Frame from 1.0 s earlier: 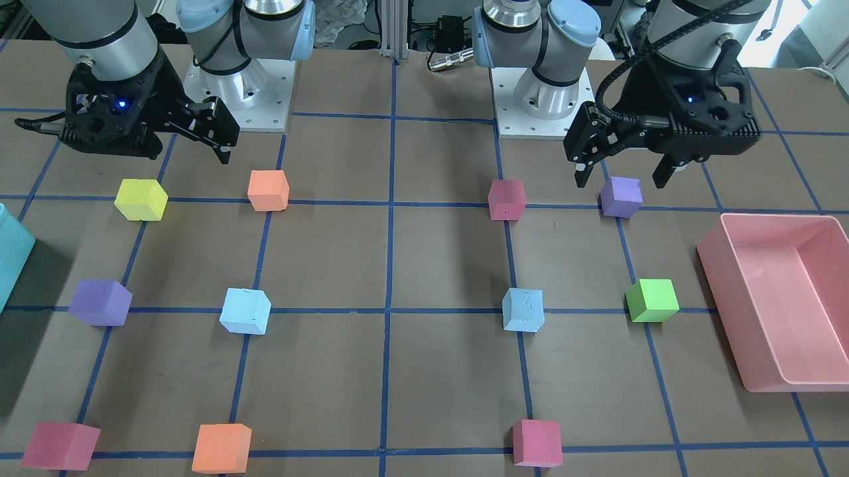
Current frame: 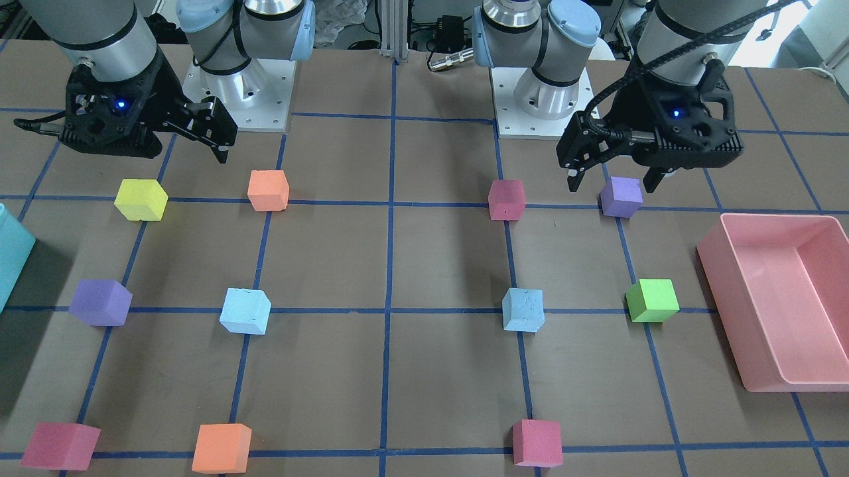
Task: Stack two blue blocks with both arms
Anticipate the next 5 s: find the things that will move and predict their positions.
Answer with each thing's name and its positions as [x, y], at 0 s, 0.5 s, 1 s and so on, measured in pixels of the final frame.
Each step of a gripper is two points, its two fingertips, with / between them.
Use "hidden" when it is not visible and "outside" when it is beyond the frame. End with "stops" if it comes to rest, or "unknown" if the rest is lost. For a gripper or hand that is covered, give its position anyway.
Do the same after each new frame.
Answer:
light blue block: [245, 311] [245, 311] [245, 311] [245, 311] [245, 311] [255, 311] [271, 309] [288, 308] [326, 320] [379, 343] [385, 342]
robot's left gripper: [642, 191]/[574, 189] [619, 231]/[557, 230] [572, 270]/[519, 269] [558, 288]/[508, 287] [552, 298]/[503, 297] [544, 307]/[498, 305] [540, 311]/[496, 310] [531, 315]/[504, 313] [531, 317]/[507, 315] stops
robot's right gripper: [224, 160]/[158, 155] [227, 159]/[161, 155] [229, 168]/[164, 165] [240, 249]/[180, 246] [254, 320]/[200, 317] [262, 330]/[211, 326] [262, 318]/[228, 314] [274, 316]/[247, 314] [345, 317]/[317, 314] [392, 344]/[363, 343] [400, 337]/[371, 336]

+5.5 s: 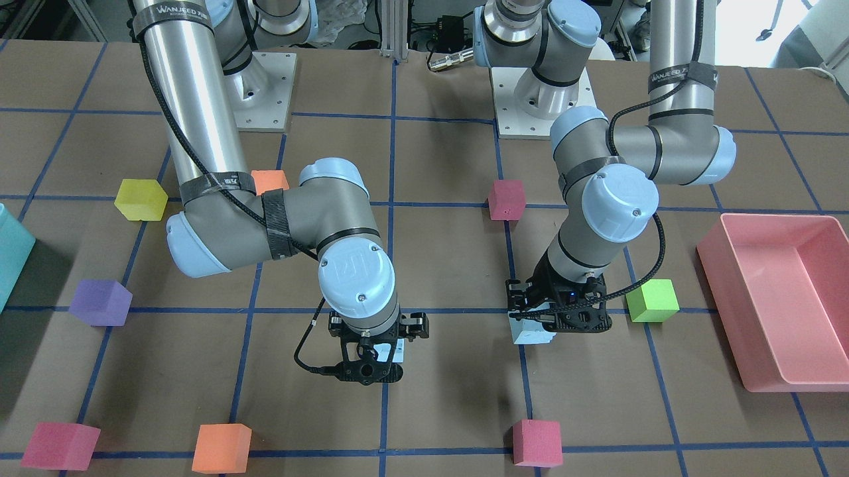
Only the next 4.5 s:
light blue block: [532, 322] [492, 325] [452, 328] [423, 328] [396, 327] stops
robot's left gripper: [542, 322]/[516, 322] [534, 321]/[508, 320] [474, 319]/[446, 321] [419, 331]/[391, 333] [401, 328]/[373, 330] [398, 327]/[371, 328] [410, 324]/[357, 326] [416, 324]/[359, 323] [537, 302]/[474, 296] [641, 240]/[572, 230]
robot's right gripper: [407, 336]/[361, 334] [361, 333]/[303, 330] [279, 269]/[215, 268] [249, 207]/[185, 204] [241, 194]/[176, 190] [244, 183]/[179, 179] [244, 183]/[179, 178] [243, 183]/[178, 179] [239, 178]/[173, 176] [243, 169]/[178, 169]

